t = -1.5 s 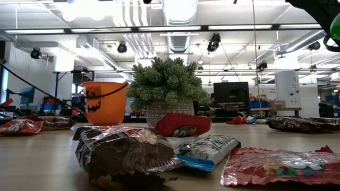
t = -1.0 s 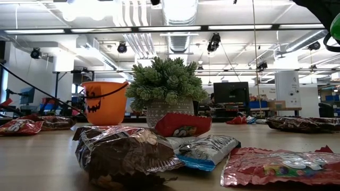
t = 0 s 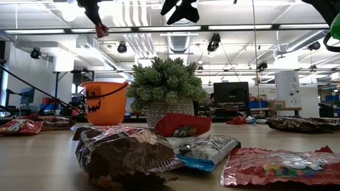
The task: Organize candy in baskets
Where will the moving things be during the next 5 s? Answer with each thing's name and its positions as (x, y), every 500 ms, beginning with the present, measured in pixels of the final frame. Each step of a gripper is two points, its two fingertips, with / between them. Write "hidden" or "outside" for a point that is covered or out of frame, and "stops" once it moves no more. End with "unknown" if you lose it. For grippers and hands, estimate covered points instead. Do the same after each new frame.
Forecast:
robot's left gripper: (102, 30)/(102, 30) (107, 37)/(107, 37) (100, 32)/(99, 30) (94, 32)/(92, 29) (87, 48)/(85, 45) (86, 44)/(85, 41) (73, 44)/(71, 38) (57, 62)/(55, 54) (63, 80)/(63, 76) (61, 96)/(62, 95) (58, 110)/(58, 110)
robot's right gripper: (164, 14)/(168, 23) (168, 18)/(173, 26) (191, 28)/(196, 34) (195, 28)/(200, 34) (216, 58)/(222, 60) (225, 70)/(231, 69) (208, 52)/(215, 53) (213, 32)/(220, 34) (214, 29)/(221, 31) stops

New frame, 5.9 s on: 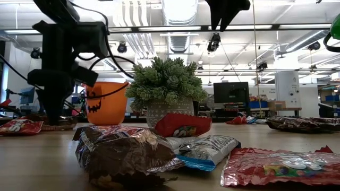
brown candy bar: (54, 123) (57, 113) (81, 82) (112, 52) (136, 47) (152, 43) (156, 29) (160, 12) (162, 11) (163, 9) (164, 8)
robot's left gripper: (56, 122)/(55, 123) (59, 118)/(59, 118) (85, 81)/(85, 81) (117, 48)/(117, 48) (139, 46)/(139, 46) (153, 42)/(153, 42) (156, 27)/(156, 27) (162, 7)/(162, 7) (164, 4)/(164, 4) stops
robot's right gripper: (215, 29)/(221, 32) (215, 29)/(221, 32) (216, 26)/(223, 29) (225, 14)/(232, 17) (230, 28)/(237, 28) (231, 32)/(238, 32) (188, 5)/(192, 13) outside/(180, 6) outside/(172, 8) outside/(167, 8) (166, 2)/(166, 5)

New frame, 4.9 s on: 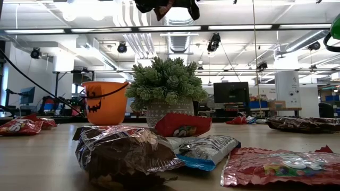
brown candy bar: (164, 7) (176, 11) (208, 12) hidden hidden hidden hidden hidden hidden hidden hidden
robot's left gripper: (165, 3)/(165, 3) (162, 6)/(161, 3) (150, 18)/(148, 15) (145, 25)/(143, 23) (142, 27)/(140, 24) (142, 27)/(140, 24) (142, 27)/(141, 24) (141, 27)/(141, 24) (140, 28)/(139, 25) (138, 29)/(138, 25) (138, 29)/(138, 26)
robot's right gripper: (166, 2)/(166, 5) (173, 4)/(173, 7) (201, 11)/(202, 13) outside outside outside outside outside (197, 23)/(204, 35) (170, 26)/(182, 43) (172, 37)/(188, 54)

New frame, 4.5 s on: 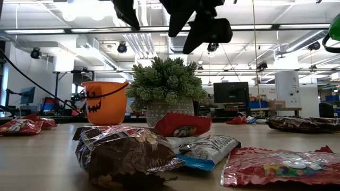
red Skittles packet: (183, 126) (183, 126) (183, 126) (183, 126) (180, 130) (172, 130) (160, 75) (159, 32) (170, 23) (178, 24) (180, 23)
brown candy packet with peanut picture: (126, 153) (126, 153) (126, 153) (126, 153) (126, 153) (122, 155) stops
robot's left gripper: (138, 29)/(138, 25) (138, 29)/(138, 26) (137, 30)/(136, 27) (137, 30)/(136, 27) (136, 33)/(136, 30) (136, 33)/(136, 31) (135, 32)/(135, 30) (137, 31)/(137, 28) (147, 26)/(146, 23) (160, 8)/(160, 3) (164, 1)/outside
robot's right gripper: (170, 26)/(182, 43) (172, 37)/(188, 54) (145, 75)/(167, 91) (154, 97)/(176, 109) (159, 96)/(183, 109) (160, 119)/(176, 126) (158, 67)/(158, 67) (162, 24)/(162, 24) (172, 26)/(172, 26) (180, 28)/(180, 28) (179, 28)/(179, 28)

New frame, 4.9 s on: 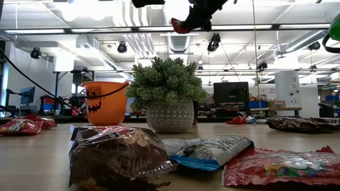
red Skittles packet: (181, 27) (176, 8) (172, 4) (167, 4) (167, 5) (161, 12) (131, 37) (115, 43) (112, 43) hidden hidden
robot's left gripper: (164, 1)/outside (163, 3)/outside (165, 7)/outside (166, 5)/(166, 2) (166, 4)/(166, 3) (160, 10)/(160, 10) (130, 36)/(130, 36) (111, 41)/(112, 41) (111, 42)/(112, 41) (112, 43)/(113, 43) (116, 61)/(117, 60)
robot's right gripper: (181, 31)/(181, 31) (175, 12)/(175, 12) (167, 9)/(167, 9) (166, 8)/(166, 8) (166, 8)/(167, 9) (166, 7)/(168, 12) (176, 24)/(179, 27) (178, 27)/(181, 30) (179, 28)/(182, 31) (203, 46)/(206, 47) (220, 63)/(224, 64)

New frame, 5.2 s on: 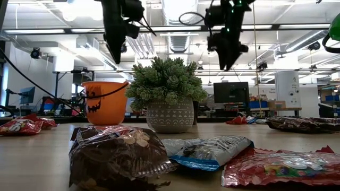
small silver candy bar: (266, 121) (266, 121) (266, 121) (266, 121) (266, 121) (266, 121) (266, 121) (266, 121) (257, 112) (230, 91) hidden
dark brown candy bar: (293, 124) (293, 124) (293, 124) (293, 124) (293, 124) (293, 124) (293, 124) (293, 124) (289, 124) (284, 124) (284, 124)
robot's left gripper: (118, 63)/(118, 63) (127, 62)/(127, 61) (124, 57)/(124, 56) (120, 50)/(120, 50) stops
robot's right gripper: (223, 71)/(228, 72) (232, 87)/(239, 87) (245, 84)/(252, 85) (249, 75)/(257, 76) (273, 100)/(282, 98) (272, 114)/(281, 112) (271, 121)/(281, 119) (275, 121)/(277, 121) (266, 114)/(266, 114) (224, 86)/(224, 86) (196, 80)/(196, 80)

